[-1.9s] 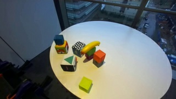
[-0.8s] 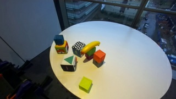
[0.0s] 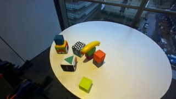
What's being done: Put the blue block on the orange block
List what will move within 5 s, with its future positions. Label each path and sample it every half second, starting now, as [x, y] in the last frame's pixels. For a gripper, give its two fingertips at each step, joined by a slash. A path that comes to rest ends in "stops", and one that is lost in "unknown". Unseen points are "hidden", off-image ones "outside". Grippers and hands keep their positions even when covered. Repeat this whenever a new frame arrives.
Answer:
gripper: outside outside outside outside [39, 3]/[26, 0] [48, 10]/[36, 8] [52, 15]/[40, 13] [52, 15]/[40, 13] [54, 17]/[42, 16] [58, 23]/[46, 22] [59, 28]/[46, 28]

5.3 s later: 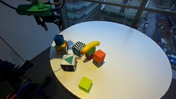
blue block: [59, 40] [59, 40] [59, 40] [59, 40] [59, 40] [60, 40] [62, 38] [66, 35] [69, 32] [75, 32] [81, 34]
gripper: [60, 31]/[48, 30] [63, 34]/[51, 34] [63, 35]/[51, 35] [64, 37]/[52, 36] [63, 39]/[54, 39] [62, 39]/[56, 39] [64, 36]/[58, 36] [66, 33]/[60, 32] [70, 31]/[65, 29] [77, 30]/[73, 27] [83, 34]/[79, 30]

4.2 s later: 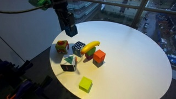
blue block: [71, 31] [77, 33] [84, 35] [87, 37] [90, 39] [93, 43] [98, 45] [100, 47] stops
gripper: [72, 30]/[68, 28] [79, 31]/[75, 28] [86, 36]/[82, 31] [88, 36]/[84, 32] [91, 40]/[87, 35] [95, 44]/[91, 39] [100, 46]/[95, 41] [103, 49]/[98, 43] stops

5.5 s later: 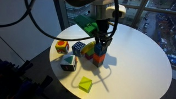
gripper: [103, 50]/[98, 45] [104, 51]/[96, 43] [105, 48]/[97, 40] [104, 37]/[94, 30] [93, 31]/[84, 25] [79, 29]/[71, 24] [64, 28]/[56, 23] [55, 21]/[47, 16] [56, 8]/[47, 4] [51, 0]/outside outside

